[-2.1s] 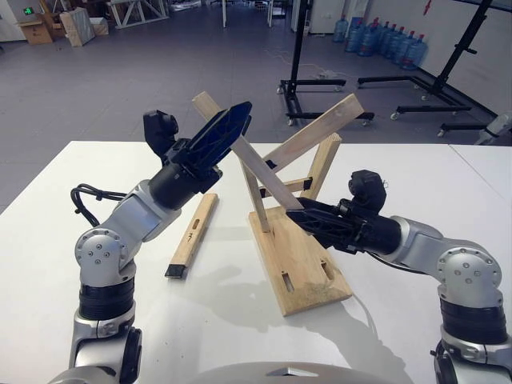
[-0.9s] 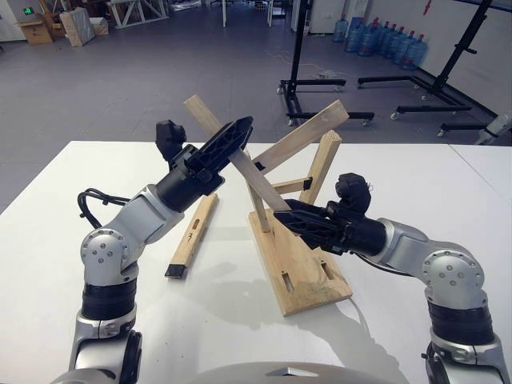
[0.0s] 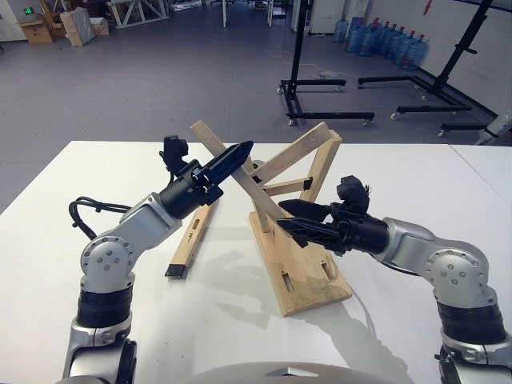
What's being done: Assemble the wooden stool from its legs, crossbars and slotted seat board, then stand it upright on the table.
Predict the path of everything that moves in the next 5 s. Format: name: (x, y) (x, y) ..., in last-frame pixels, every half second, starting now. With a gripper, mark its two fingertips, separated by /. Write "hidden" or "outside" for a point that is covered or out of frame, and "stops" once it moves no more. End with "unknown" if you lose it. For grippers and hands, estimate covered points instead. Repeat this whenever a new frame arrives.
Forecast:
wooden stool seat with two legs: (294, 230) (294, 230) (282, 229) (282, 229) (282, 229) (282, 229) (282, 229) (282, 228) (283, 227) (284, 226) (281, 211)
wooden leg with crossbar: (257, 169) (236, 182) (243, 194) (251, 209) (257, 220) (257, 221) (264, 230) (260, 229) (266, 239) (270, 246) (264, 231)
left gripper: (253, 142)/(242, 145) (232, 150)/(223, 151) (240, 165)/(232, 162) (255, 187)/(247, 177) (266, 206)/(258, 189) (266, 206)/(258, 190) (272, 215)/(264, 199) (269, 217)/(262, 200) (276, 239)/(270, 215) (281, 250)/(276, 224) (275, 236)/(270, 212)
right gripper: (277, 221)/(278, 203) (384, 257)/(393, 221) (315, 276)/(322, 238) (318, 272)/(329, 238) (320, 269)/(334, 237) (317, 268)/(330, 237) (314, 268)/(328, 238) (313, 269)/(326, 238) stops

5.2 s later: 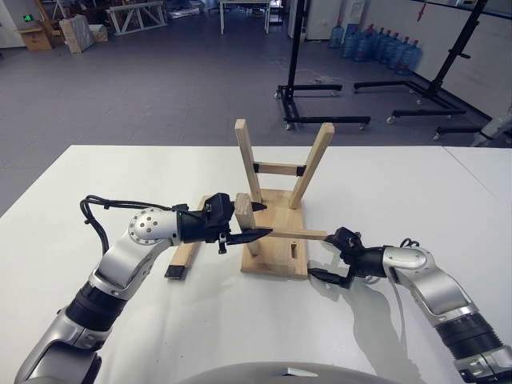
wooden stool seat with two legs: (280, 205) (276, 207) (263, 212) (248, 216) (246, 214) stops
wooden leg with crossbar: (262, 226) (264, 226) (263, 234) (251, 243) (236, 237) stops
slotted wooden leg: (193, 234) (193, 234) (191, 234) (189, 235) (189, 235) (189, 235) (189, 235) (189, 235) (189, 235) (186, 233) (158, 225)
left gripper: (273, 230)/(267, 207) (273, 232)/(268, 211) (267, 252)/(261, 225) (257, 270)/(245, 236) (245, 257)/(227, 224) (217, 253)/(196, 218) (206, 240)/(175, 230) (203, 239)/(172, 233) (201, 238)/(170, 236) (195, 239)/(175, 239) (163, 236)/(147, 234)
right gripper: (308, 270)/(322, 239) (308, 272)/(322, 240) (304, 273)/(317, 241) (296, 274)/(309, 242) (302, 272)/(316, 240) (322, 263)/(338, 235) (322, 216)/(350, 203) (315, 217)/(344, 204) (309, 218)/(337, 206) (306, 219)/(333, 207) (305, 221)/(332, 207)

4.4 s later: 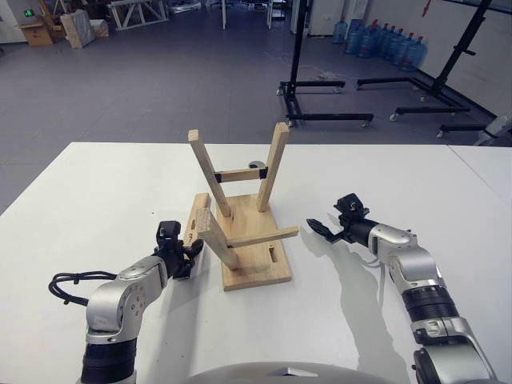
slotted wooden leg: (192, 234) (164, 226) (192, 196) (235, 160) (277, 124) (287, 120) (289, 125) (333, 131) (337, 191) (336, 203) (322, 212)
left gripper: (202, 240)/(181, 240) (170, 237)/(153, 235) (192, 214)/(176, 211) (228, 188)/(211, 182) (263, 161)/(247, 153) (272, 158)/(256, 149) (274, 162)/(258, 151) (232, 111)/(205, 103) (200, 139)/(171, 135) (196, 154)/(168, 150) (200, 157)/(172, 153)
right gripper: (306, 219)/(334, 206) (305, 221)/(332, 207) (302, 177)/(316, 174) (298, 122)/(296, 132) (294, 68)/(275, 90) (291, 62)/(274, 81) (288, 70)/(278, 81) (323, 98)/(329, 103) (325, 169)/(326, 162) (328, 183)/(324, 173) (310, 201)/(308, 186)

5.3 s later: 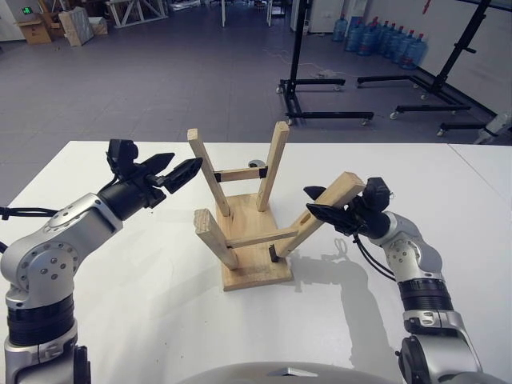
wooden stool seat with two legs: (246, 212) (245, 213) (240, 212) (235, 211) (229, 196) (222, 177) (222, 178) (223, 181) (224, 185) stops
wooden leg with crossbar: (234, 238) (228, 239) (219, 236) (210, 233) (194, 210) (178, 181) (177, 181) (179, 185) (180, 189) (181, 193) (183, 193)
slotted wooden leg: (318, 214) (312, 222) (301, 223) (290, 225) (262, 212) (230, 193) (230, 194) (237, 198) (243, 203) stops
left gripper: (202, 158)/(174, 154) (206, 161)/(178, 154) (201, 154)/(172, 149) (197, 148)/(167, 144) (196, 137)/(164, 117) (199, 129)/(166, 88) (202, 143)/(173, 106) (180, 153)/(150, 124) (159, 163)/(127, 143) (149, 172)/(116, 154) (159, 178)/(125, 158)
right gripper: (306, 205)/(303, 189) (296, 222)/(292, 201) (282, 225)/(280, 203) (269, 228)/(269, 206) (240, 212)/(245, 193) (208, 189)/(220, 174) (208, 190)/(219, 175) (214, 197)/(224, 180) (221, 203)/(229, 186) stops

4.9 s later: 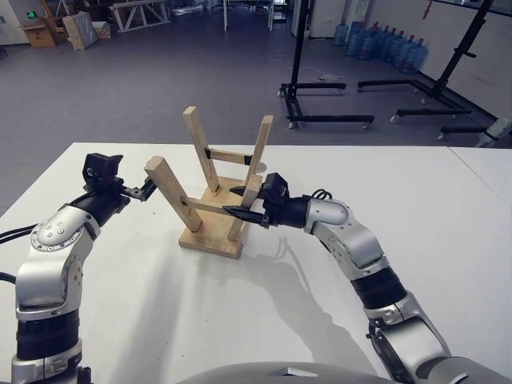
wooden stool seat with two legs: (223, 190) (230, 186) (249, 186) (250, 186) (251, 187) (251, 186) (250, 186) (250, 186) (253, 189) (258, 193) (274, 210)
wooden leg with crossbar: (182, 194) (186, 186) (186, 176) (186, 176) (191, 179) (191, 179) (191, 179) (190, 179) (193, 181) (197, 185) (211, 202)
slotted wooden leg: (245, 206) (244, 201) (221, 212) (222, 212) (232, 212) (234, 211) (234, 211) (233, 211) (236, 215) (239, 220) (261, 245)
left gripper: (157, 178)/(123, 155) (167, 181)/(132, 169) (197, 186)/(161, 170) (169, 41)/(123, 40) (208, 83)/(172, 95) outside (104, 0)/(52, 0) (119, 6)/(67, 12) (129, 13)/(78, 25) (136, 19)/(86, 38) (155, 26)/(110, 45)
right gripper: (222, 207)/(230, 190) (221, 203)/(228, 186) (210, 236)/(225, 203) (246, 211)/(261, 177) (242, 209)/(258, 176) (257, 204)/(272, 174) (252, 166)/(257, 113) (246, 204)/(238, 162) (252, 222)/(238, 184) (259, 230)/(243, 191) (280, 250)/(258, 211)

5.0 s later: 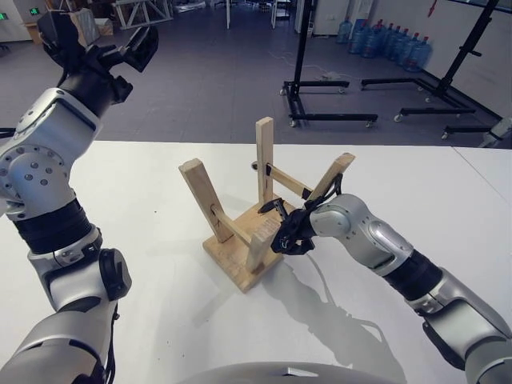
left gripper: (155, 26)/(110, 45) (154, 40)/(112, 61) (153, 54)/(113, 76) (154, 67)/(115, 90) (160, 72)/(122, 93) (160, 73)/(123, 94) (161, 76)/(124, 96) (162, 76)/(126, 97) (146, 71)/(107, 89) (154, 115)/(119, 114) (234, 243)/(216, 206)
right gripper: (280, 250)/(258, 211) (265, 161)/(265, 136) (249, 72)/(271, 60) (235, 10)/(274, 9) (232, 50)/(269, 42) (248, 58)/(284, 51) (253, 73)/(288, 67) (257, 61)/(293, 53) (256, 107)/(285, 96) outside (337, 210)/(340, 177)

